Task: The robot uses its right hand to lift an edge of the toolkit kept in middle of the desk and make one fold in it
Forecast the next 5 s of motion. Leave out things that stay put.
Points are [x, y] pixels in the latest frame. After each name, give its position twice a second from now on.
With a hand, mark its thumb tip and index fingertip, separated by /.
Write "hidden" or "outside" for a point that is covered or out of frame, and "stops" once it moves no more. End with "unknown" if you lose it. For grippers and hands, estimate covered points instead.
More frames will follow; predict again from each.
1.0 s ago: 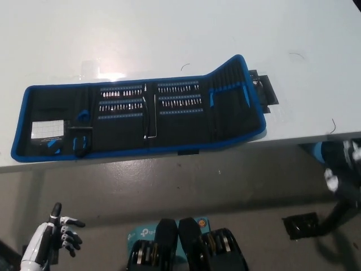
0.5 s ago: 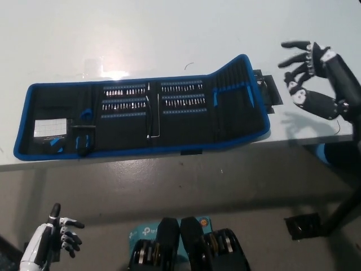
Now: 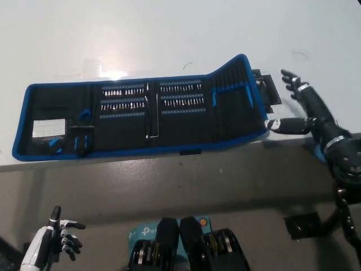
black toolkit case with blue trim: [143, 113] [142, 113] [137, 113] [143, 114] [134, 113] [111, 121] [108, 122] [108, 122] [107, 121] [110, 120] [113, 120]
left robot hand: [58, 207]/[85, 228] [59, 207]/[86, 228] [59, 204]/[86, 227] [59, 205]/[86, 228] [60, 204]/[87, 227] [63, 204]/[90, 227] [68, 202]/[94, 226] [69, 205]/[95, 229] [69, 205]/[94, 231] [69, 209]/[94, 233] [68, 211]/[93, 237]
right robot hand: [265, 124]/[281, 71] [230, 136]/[255, 82] [227, 126]/[248, 94] [244, 113]/[254, 98] [226, 100]/[230, 90] [186, 141]/[186, 131] [180, 143]/[178, 133] [179, 143]/[179, 130] [177, 157]/[176, 120] [172, 145]/[172, 104] [231, 110]/[224, 59]

